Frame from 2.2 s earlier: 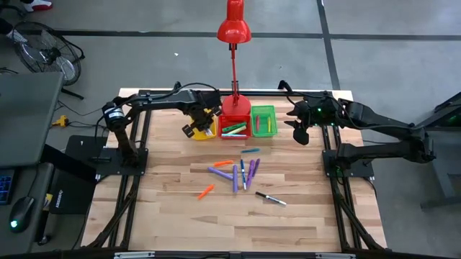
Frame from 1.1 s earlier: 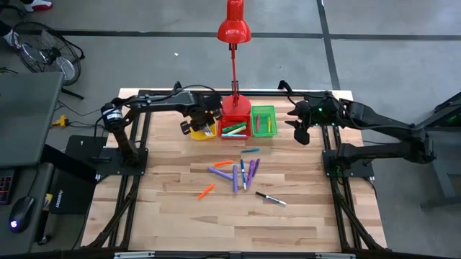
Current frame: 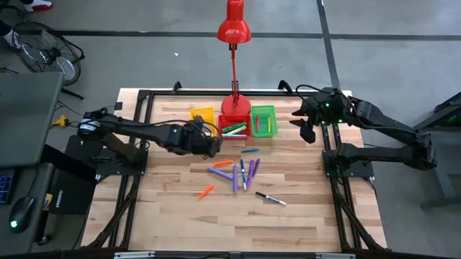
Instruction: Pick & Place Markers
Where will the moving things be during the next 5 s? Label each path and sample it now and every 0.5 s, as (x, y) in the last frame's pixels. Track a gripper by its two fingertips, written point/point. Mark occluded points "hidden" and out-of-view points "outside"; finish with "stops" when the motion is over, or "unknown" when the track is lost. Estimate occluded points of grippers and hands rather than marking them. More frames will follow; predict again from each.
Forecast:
robot's left gripper: (202, 139)/(209, 140) (221, 134)/(226, 136) (231, 124)/(236, 127) (242, 124)/(245, 128) (230, 129)/(230, 133) (198, 127)/(197, 131) (183, 133)/(183, 137) (180, 134)/(179, 138) (180, 135)/(179, 139) stops
robot's right gripper: (289, 122)/(291, 116) (289, 122)/(291, 116) (286, 123)/(288, 117) (279, 130)/(280, 124) (272, 135)/(274, 129) (265, 149)/(267, 142) (270, 174)/(272, 167) (281, 198)/(283, 192) (281, 205)/(283, 198) (279, 207)/(281, 200) (279, 202)/(280, 198)

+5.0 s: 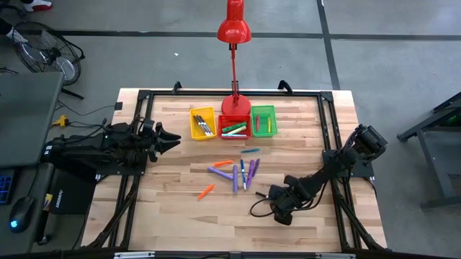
black-capped white marker: (271, 199) (271, 199) (271, 195) (272, 190) (267, 181) (245, 157) (233, 136) (230, 129) (230, 128) (230, 127) (228, 124)
robot's left gripper: (181, 138)/(180, 142) (181, 138)/(180, 142) (181, 138)/(180, 142) (181, 138)/(180, 142) (181, 138)/(180, 142) (183, 137)/(183, 141) (195, 128)/(195, 133) (218, 122)/(220, 131) (231, 120)/(233, 129) (234, 120)/(236, 126) (235, 121)/(235, 122)
robot's right gripper: (279, 202)/(280, 198) (280, 200)/(281, 199) (281, 199)/(281, 198) (282, 195)/(282, 195) (273, 186)/(273, 185) (251, 164)/(251, 164) (236, 144)/(237, 143) (233, 137)/(233, 136) (233, 135)/(233, 134) stops

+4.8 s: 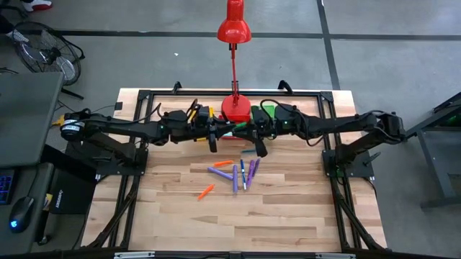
black-capped white marker: (229, 125) (228, 122) (225, 118) (216, 112) (207, 110) (201, 113) (200, 120) (202, 124) stops
robot's left gripper: (235, 122)/(235, 123) (234, 118)/(235, 119) (232, 114)/(233, 115) (218, 107)/(219, 108) (206, 96)/(207, 96) (202, 105)/(203, 104) (201, 116)/(202, 116) (204, 122)/(205, 121) (200, 121)/(202, 120) stops
robot's right gripper: (234, 134)/(234, 133) (235, 133)/(234, 131) (245, 128)/(244, 122) (265, 112)/(265, 105) (270, 113)/(270, 107) stops

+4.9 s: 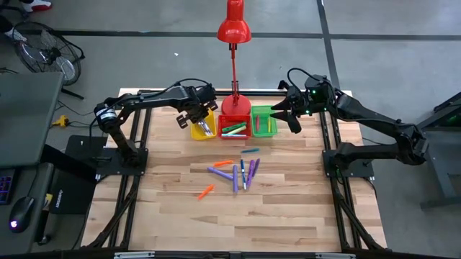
robot's left gripper: (202, 118)/(203, 117) (200, 120)/(202, 119) (199, 120)/(202, 119) (199, 120)/(203, 118) (198, 120)/(204, 118) (204, 119)/(210, 119) (199, 120)/(205, 121) (182, 129)/(189, 130) (180, 136)/(186, 138) (173, 136)/(177, 138) (178, 145)/(179, 147)
robot's right gripper: (270, 115)/(271, 109) (270, 115)/(271, 109) (270, 114)/(271, 108) (270, 114)/(271, 108) (270, 114)/(271, 108) (271, 115)/(271, 110) (274, 126)/(274, 120) (270, 148)/(268, 141) (259, 158)/(256, 150) (251, 157)/(249, 147) (251, 157)/(250, 148)

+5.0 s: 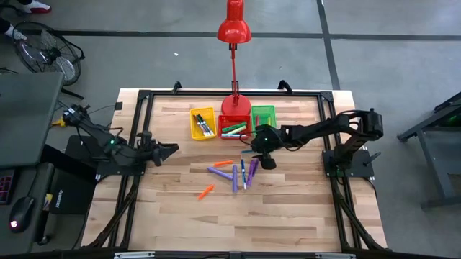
robot's right gripper: (251, 157)/(250, 148) (251, 156)/(250, 146) (251, 158)/(249, 149) (251, 156)/(249, 147) (252, 157)/(250, 150) (249, 149)/(249, 149) (250, 148)/(250, 148) (252, 149)/(252, 149) (251, 158)/(251, 158) (250, 161)/(250, 161) (248, 162)/(248, 162)

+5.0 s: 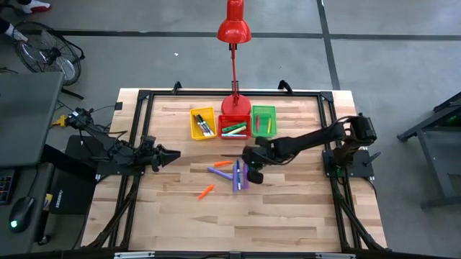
teal crayon: hidden hidden (256, 165) (257, 164) (257, 163) (257, 163) (258, 162) (260, 162) (261, 158) (264, 140) (267, 122)
robot's left gripper: (181, 154)/(180, 156) (181, 157)/(181, 160) (181, 160)/(180, 163) (181, 163)/(180, 166) (181, 163)/(180, 166) (181, 163)/(180, 166) (181, 163)/(180, 166) (181, 163)/(180, 166) (181, 163)/(180, 166) (181, 159)/(180, 162) (181, 157)/(180, 159)
robot's right gripper: (248, 162)/(248, 162) (247, 167)/(248, 166) (244, 164)/(249, 160) (244, 158)/(249, 154) (247, 162)/(252, 158) (249, 163)/(251, 161) (250, 163)/(251, 162) (250, 159)/(251, 159) (254, 150)/(255, 150) (260, 129)/(261, 129) (264, 113)/(265, 113)

